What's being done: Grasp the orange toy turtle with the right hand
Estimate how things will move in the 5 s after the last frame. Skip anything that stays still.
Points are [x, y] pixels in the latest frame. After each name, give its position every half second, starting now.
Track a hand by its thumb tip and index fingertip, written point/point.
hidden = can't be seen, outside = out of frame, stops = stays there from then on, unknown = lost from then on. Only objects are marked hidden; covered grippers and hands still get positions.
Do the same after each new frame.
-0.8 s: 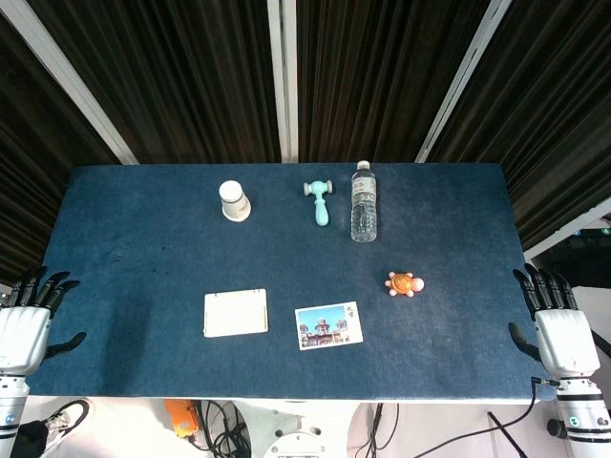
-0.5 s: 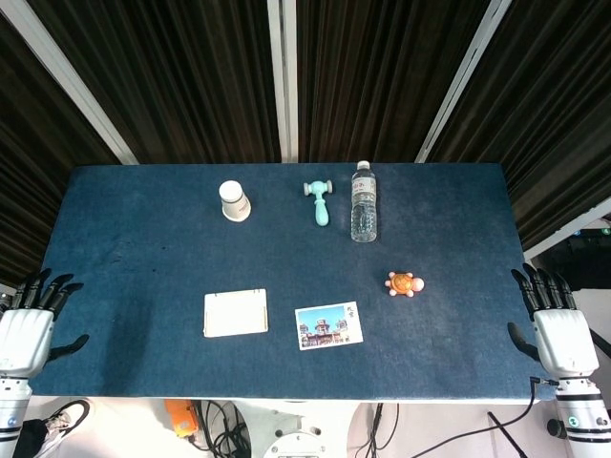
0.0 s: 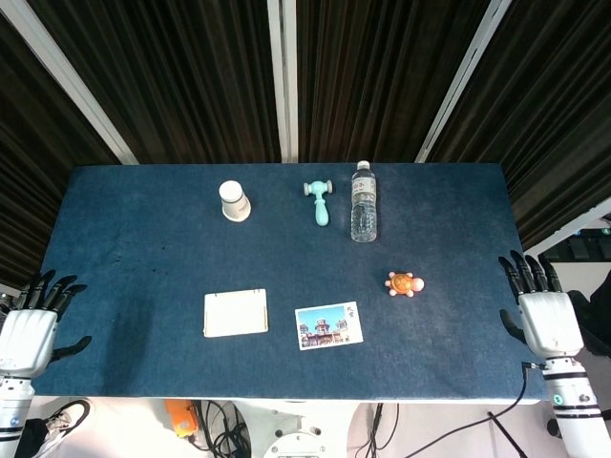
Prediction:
orange toy turtle: [404, 284] [404, 284] [404, 284] [405, 284] [405, 289] [406, 291] [408, 291] [405, 295] [402, 295] [402, 297] [408, 294]
right hand: [502, 310]/[499, 258] [453, 301]/[443, 253] [411, 294]/[397, 251] [405, 293]/[397, 269] [404, 297]/[393, 264] [406, 300]/[392, 260] [406, 300]/[398, 272] [402, 302]/[397, 278] [407, 303]/[398, 275] [407, 304]/[400, 279] [417, 303]/[409, 274]

